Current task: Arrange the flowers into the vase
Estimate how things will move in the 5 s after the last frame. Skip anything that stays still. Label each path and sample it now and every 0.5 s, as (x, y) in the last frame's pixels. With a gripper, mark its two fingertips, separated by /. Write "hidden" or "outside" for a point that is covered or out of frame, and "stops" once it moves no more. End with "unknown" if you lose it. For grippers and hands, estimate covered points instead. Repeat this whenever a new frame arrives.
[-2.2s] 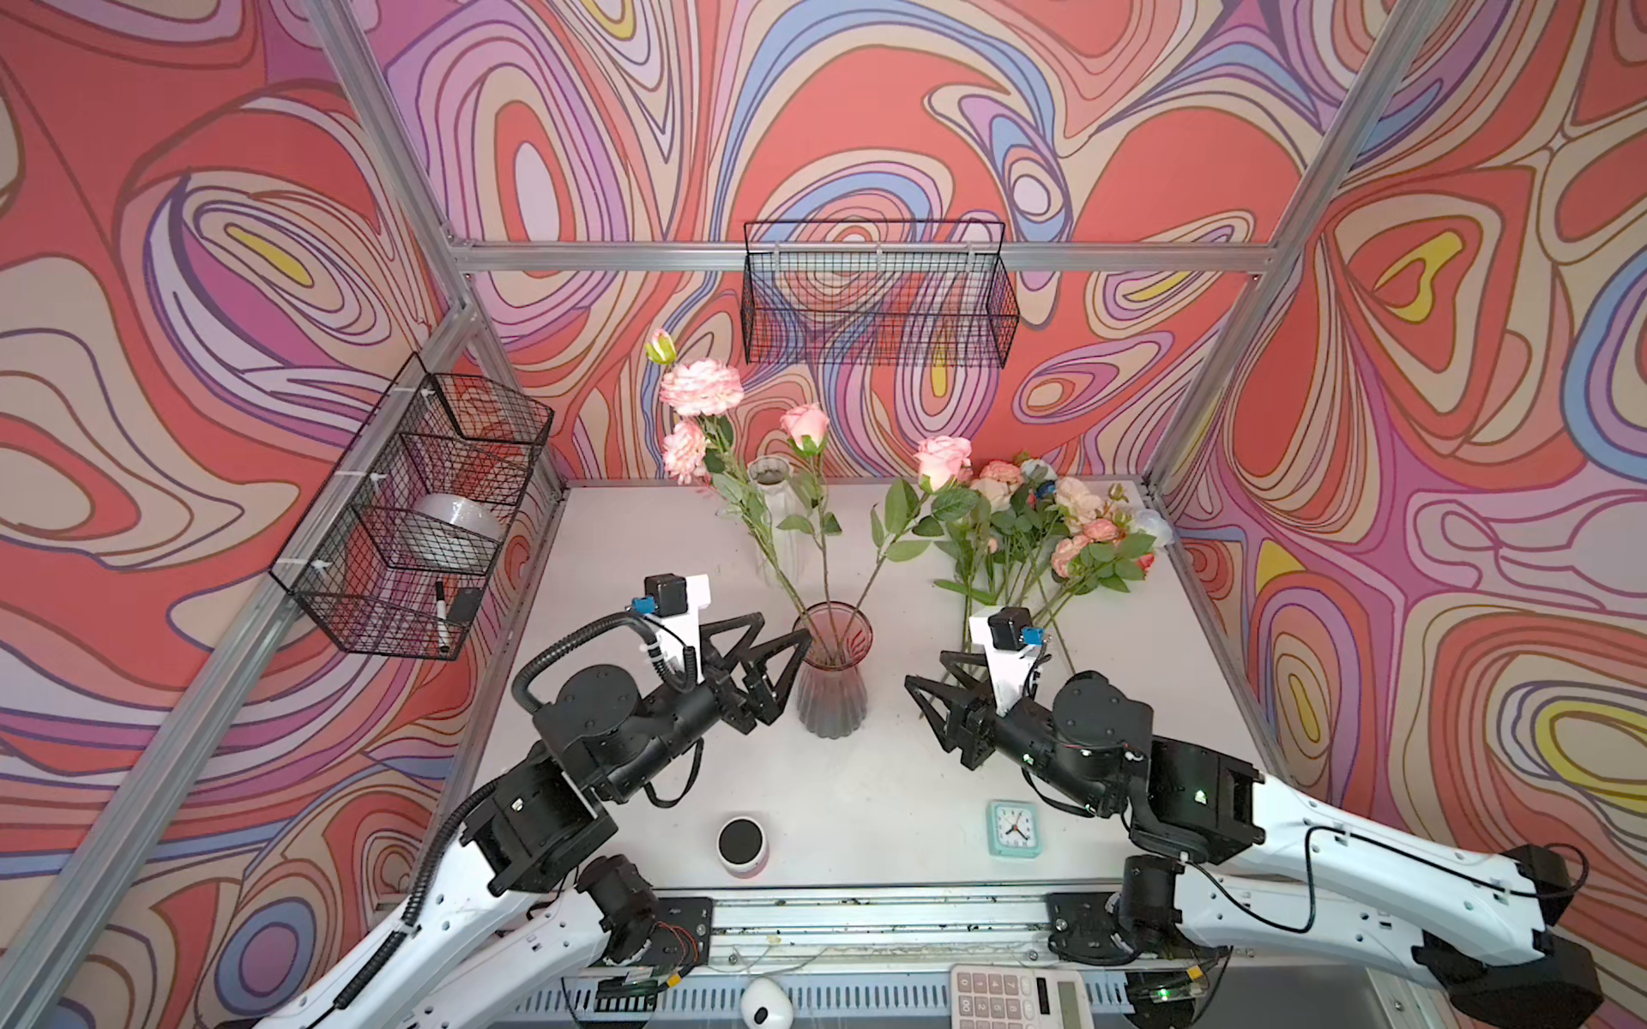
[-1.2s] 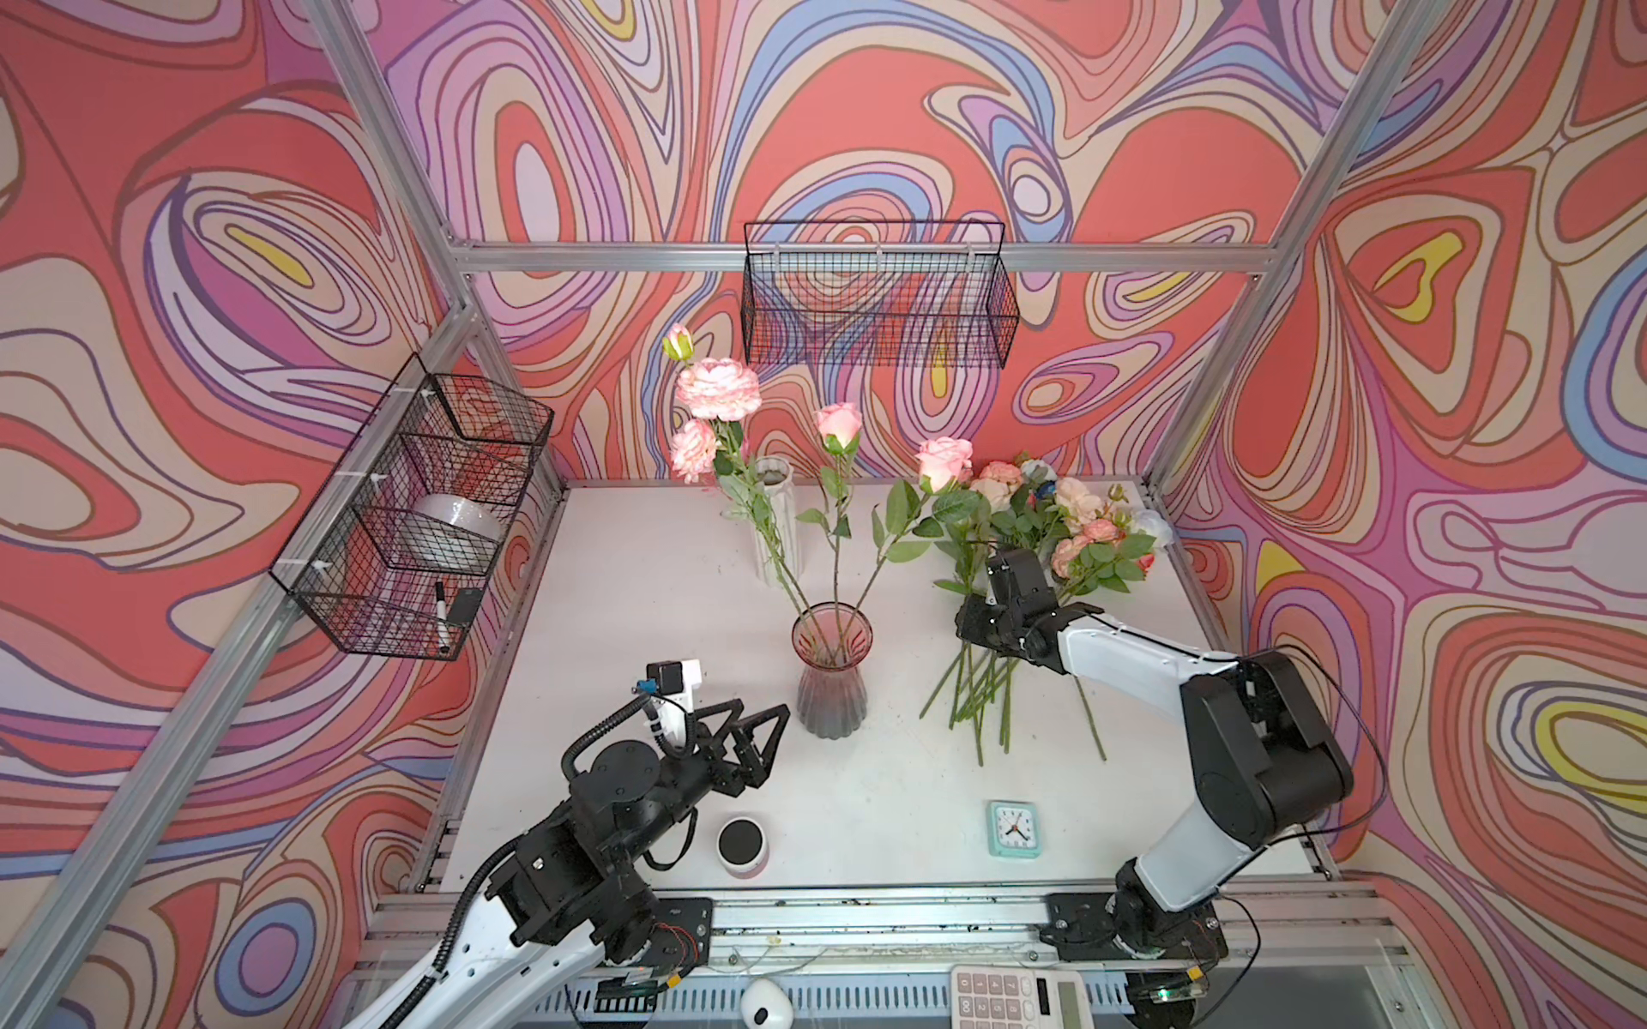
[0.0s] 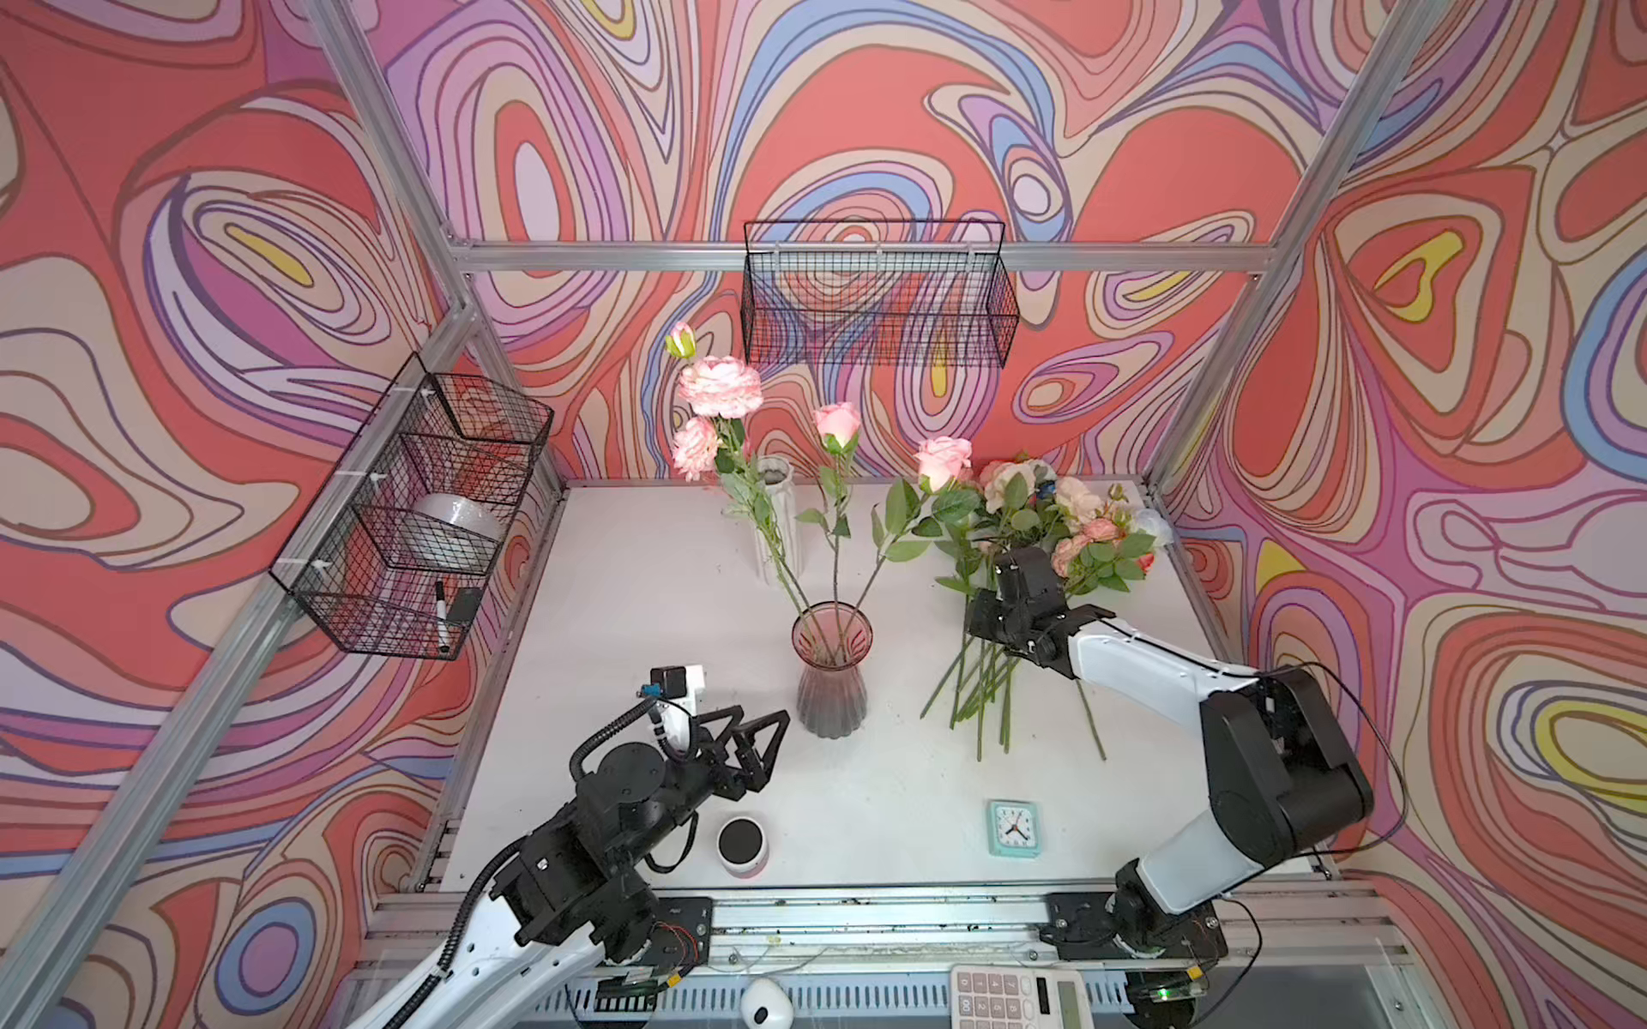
cream rose: (1009, 551) (1073, 484) (1043, 363) (882, 314) (841, 340) (840, 406) (839, 473) (839, 499) stops
robot's right gripper: (980, 612)/(980, 612) (1034, 568)/(1034, 568) (1040, 488)/(1040, 488) (840, 497)/(840, 497) (800, 499)/(800, 499) (800, 568)/(801, 567) (815, 609)/(837, 597) (856, 662)/(877, 650) (954, 638)/(966, 641) (987, 634)/(997, 638) (992, 637)/(1000, 639)

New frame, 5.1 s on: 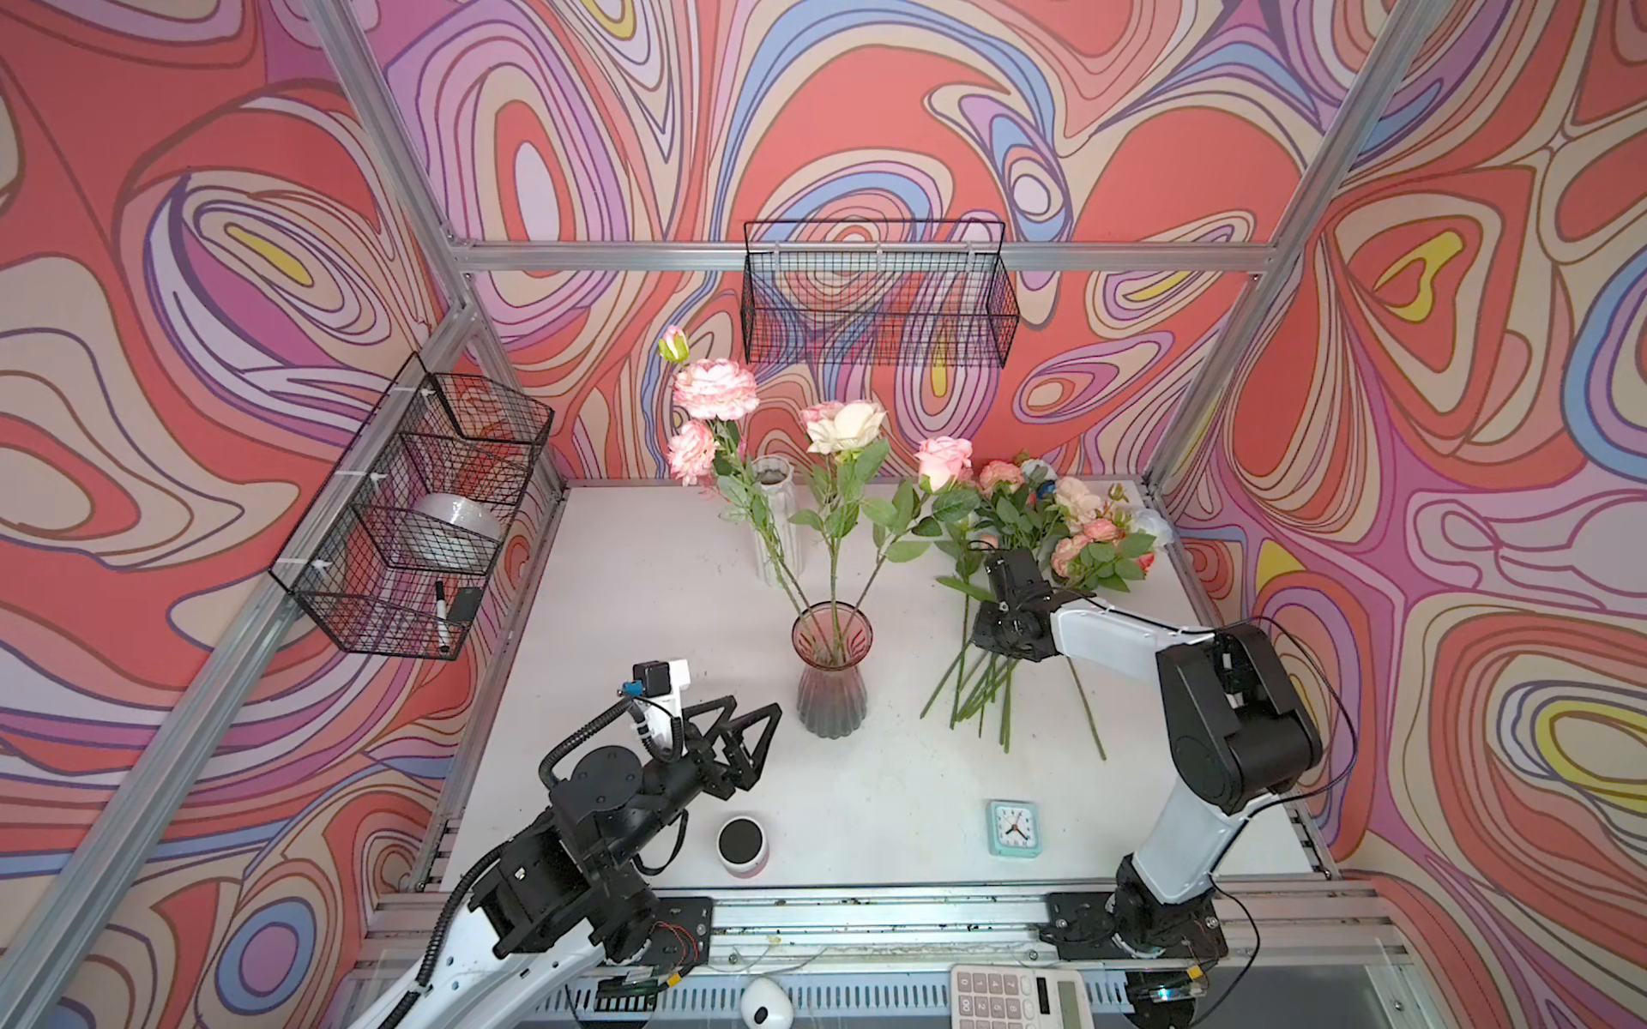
pink tulip: (1009, 592) (1009, 592) (1045, 543) (1049, 491) (911, 465) (811, 495) (812, 557) (825, 621) stops
robot's right gripper: (992, 635)/(996, 637) (994, 636)/(994, 636) (1017, 611)/(1017, 611) (1060, 556)/(1060, 556) (886, 558)/(886, 558) (821, 562)/(821, 562) (825, 593)/(827, 592) (844, 618)/(874, 608) (927, 638)/(956, 638) (1012, 605)/(1038, 618) (1030, 577)/(1056, 587)

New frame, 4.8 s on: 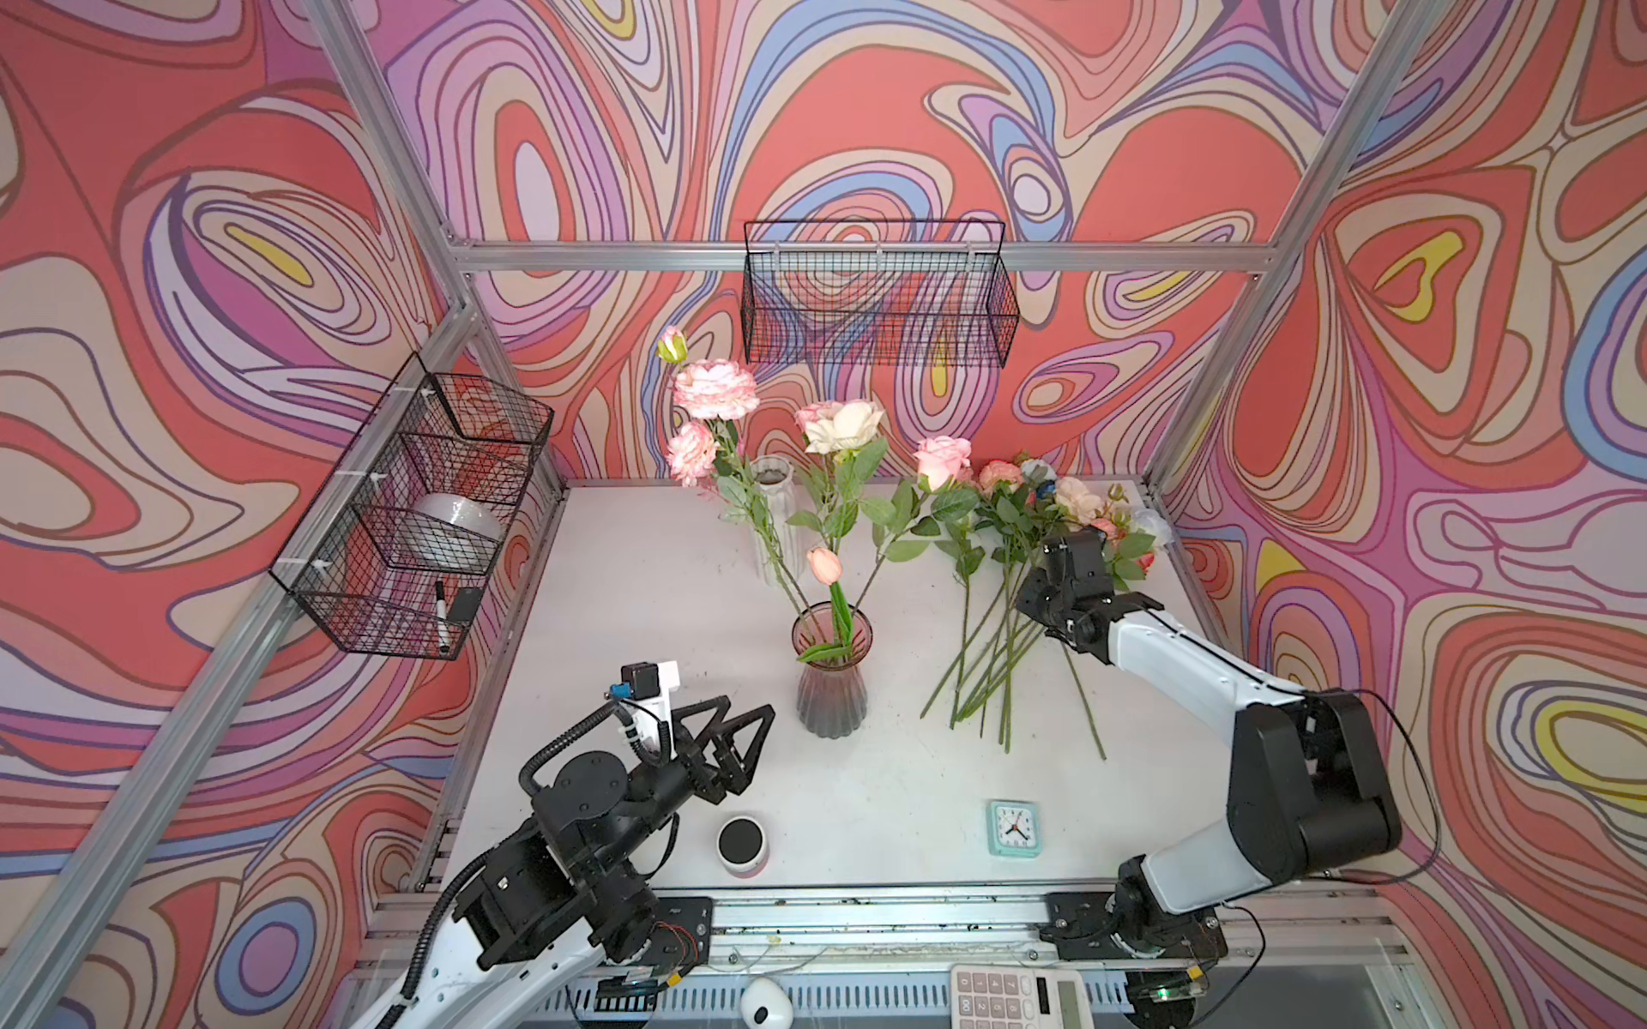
pale blush rose: (1053, 558) (1053, 558) (1053, 558) (1055, 551) (1078, 509) (1094, 445) (895, 489) (743, 581) (727, 547) (722, 477) (766, 392)
robot's left gripper: (730, 700)/(772, 710) (725, 700)/(766, 711) (726, 702)/(768, 711) (728, 702)/(770, 711) (730, 702)/(773, 711) (737, 687)/(779, 703) (767, 671)/(801, 700) (778, 659)/(798, 686) (797, 671)/(799, 673) (783, 596)/(786, 599) (805, 509)/(809, 512)
robot's right gripper: (1027, 589)/(1051, 602) (1025, 595)/(1046, 602) (1019, 601)/(1027, 604) (1024, 593)/(1024, 593) (1040, 554)/(1040, 554) (1036, 541)/(1036, 541) (894, 623)/(894, 623) (792, 718)/(792, 718) (775, 701)/(775, 700) (843, 674)/(860, 643) (887, 661)/(905, 631)

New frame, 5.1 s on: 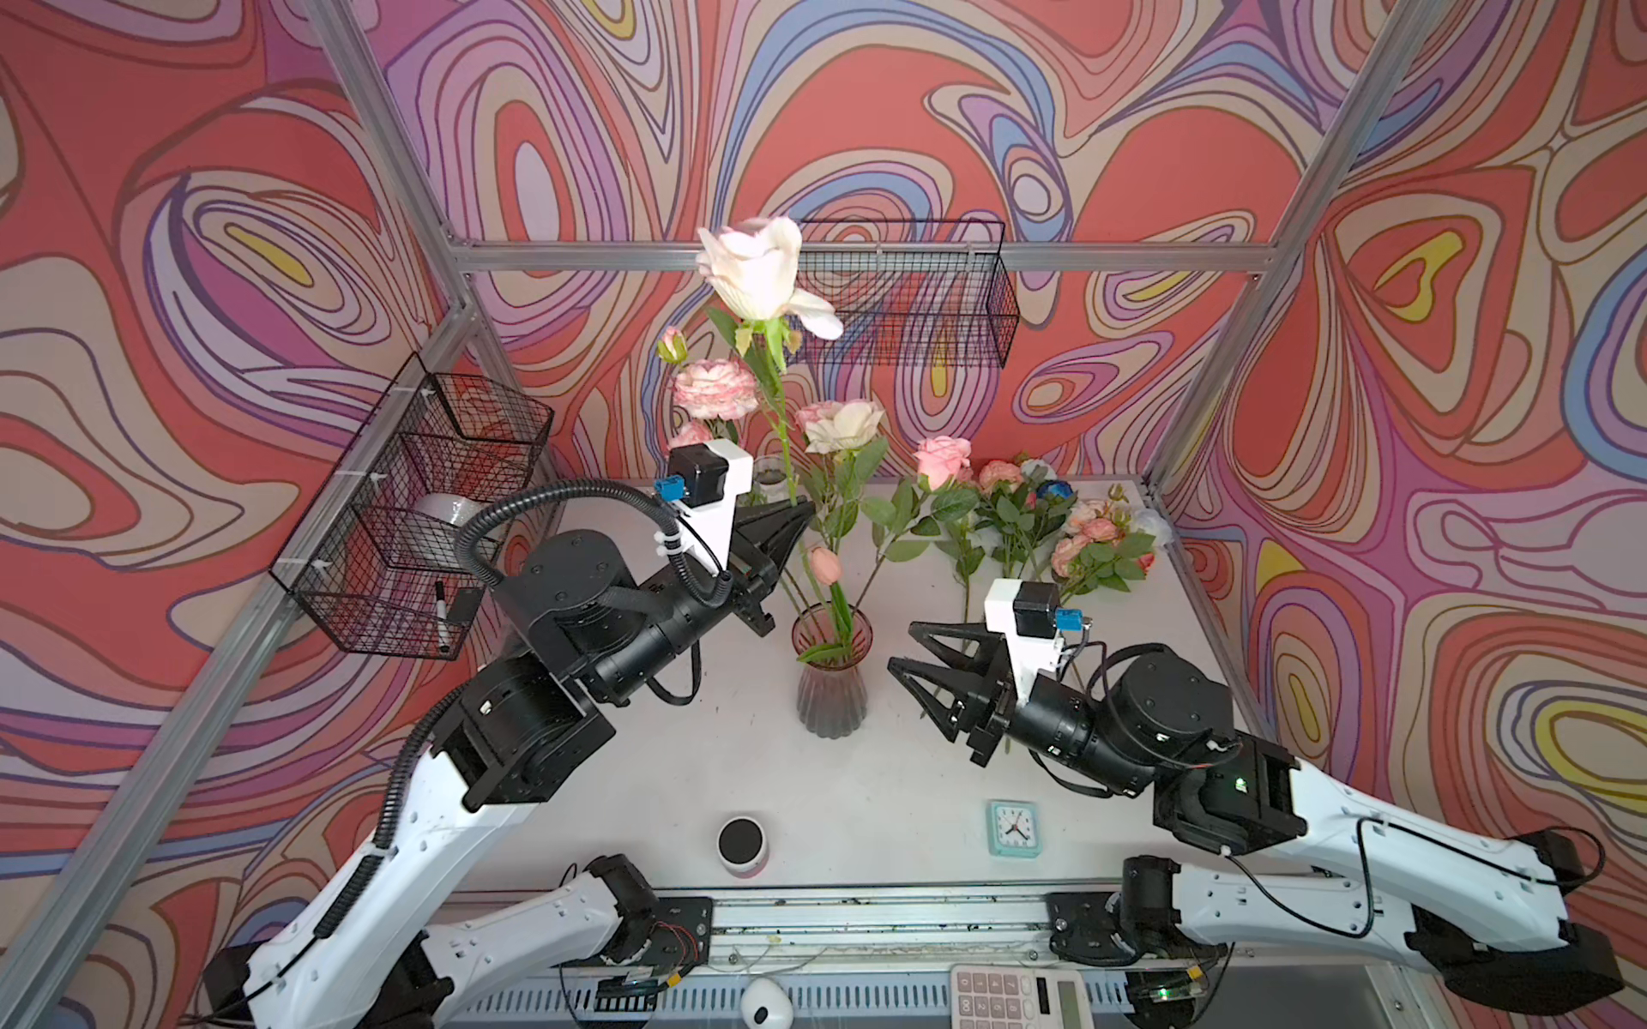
pale blush rose: (775, 376) (813, 399) (825, 428) (883, 514) stops
peach peony spray: (1027, 543) (1027, 543) (1027, 543) (1027, 543) (1027, 543) (1027, 543) (1027, 543) (1029, 542) (1041, 535) (1059, 506) (1061, 415)
robot's left gripper: (809, 504)/(813, 507) (828, 509)/(832, 511) (821, 509)/(831, 515) (821, 541)/(844, 554) (761, 581)/(810, 614) (726, 667)/(775, 679) (725, 685)/(775, 693) stops
robot's right gripper: (891, 662)/(909, 632) (905, 662)/(922, 633) (904, 663)/(921, 635) (895, 666)/(913, 639) (869, 703)/(894, 679) (930, 660)/(958, 660) (1026, 607)/(1048, 619) (1034, 589)/(1055, 593) (1047, 593)/(1047, 593) (1066, 576)/(1066, 576) (1093, 536)/(1093, 536)

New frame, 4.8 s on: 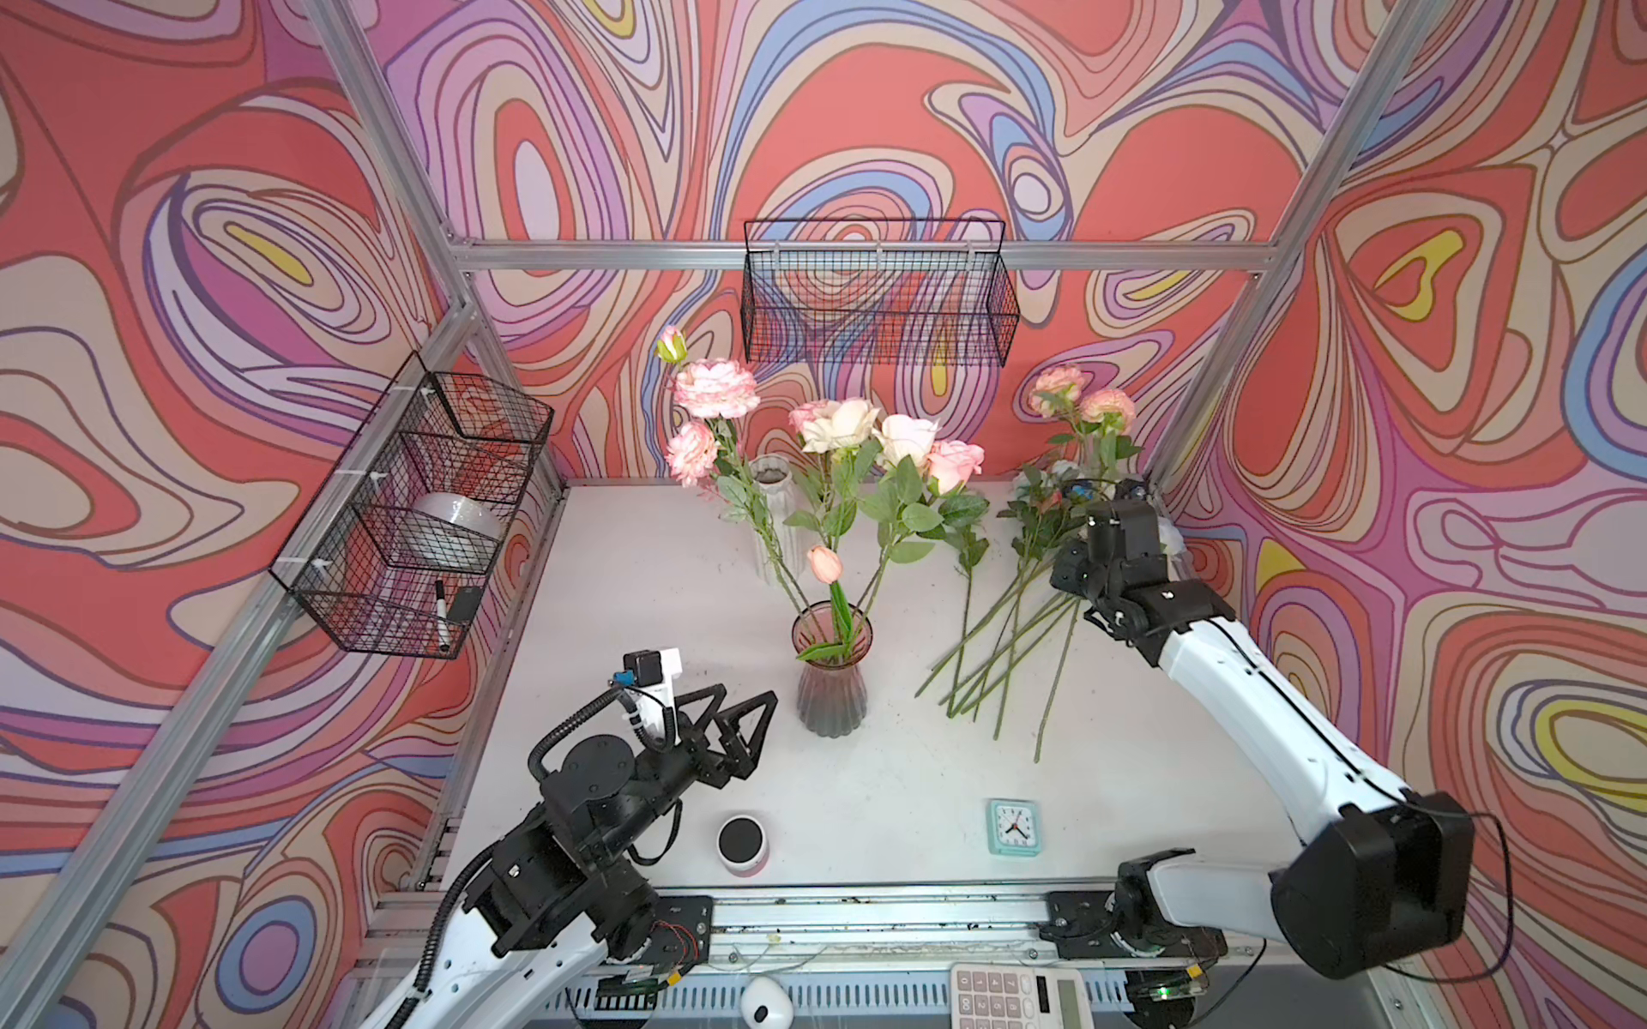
peach peony spray: (1081, 476) (1030, 323) (907, 253) (724, 286) (700, 280) (695, 339) (705, 429) (711, 462) stops
robot's left gripper: (725, 688)/(773, 697) (708, 684)/(757, 692) (701, 683)/(751, 691) (697, 684)/(747, 693) (691, 688)/(741, 697) (689, 688)/(739, 697) (691, 688)/(741, 698) (694, 686)/(745, 695) stops
robot's right gripper: (1082, 557)/(1082, 557) (1090, 494)/(1090, 494) (879, 509)/(879, 509) (785, 498)/(785, 498) (782, 451)/(782, 451) (776, 498)/(776, 498) (779, 560)/(811, 545) (822, 579)/(852, 560) (859, 700)/(883, 680) (956, 656)/(973, 657) (963, 605)/(978, 610)

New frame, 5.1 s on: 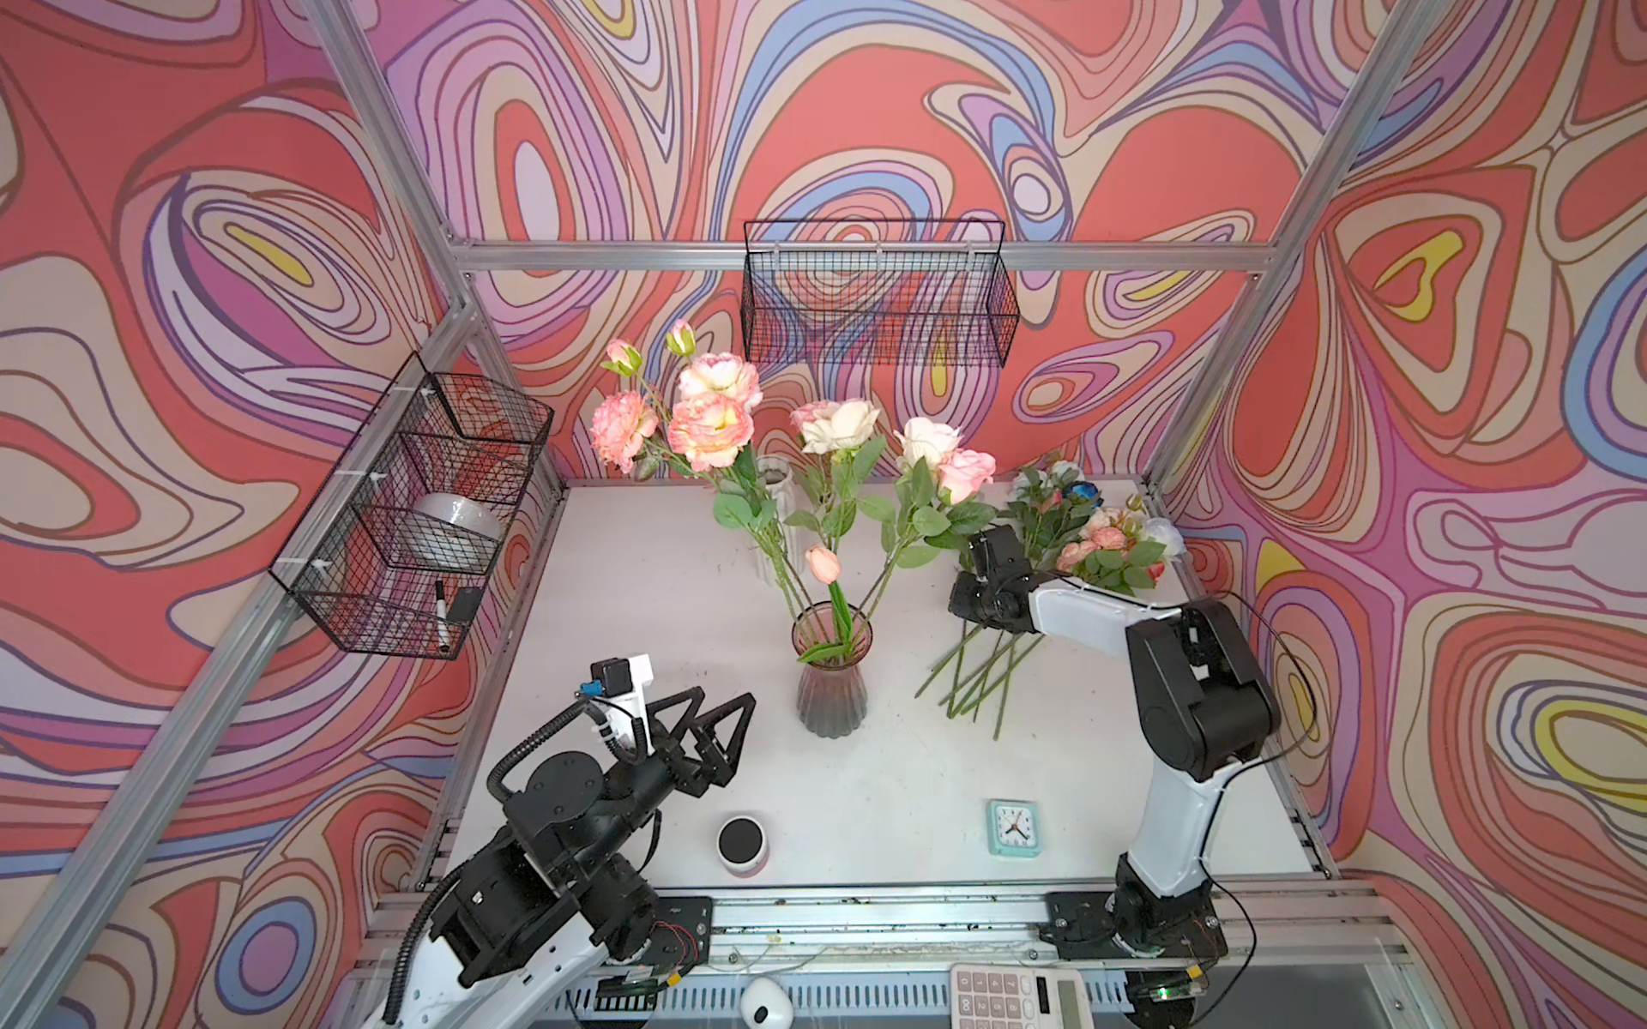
light blue rose: (963, 553) (963, 553) (964, 539) (1025, 465) (1036, 420) (860, 413) (803, 400) (802, 409) (794, 448) (782, 562) (782, 589)
robot's right gripper: (960, 600)/(974, 605) (963, 597)/(963, 597) (951, 586)/(951, 586) (1004, 516)/(1004, 516) (1052, 499)/(1052, 499) (870, 529)/(870, 529) (810, 506)/(810, 506) (814, 509)/(814, 509) (811, 534)/(811, 534) (807, 616)/(830, 601) (879, 646)/(908, 637)

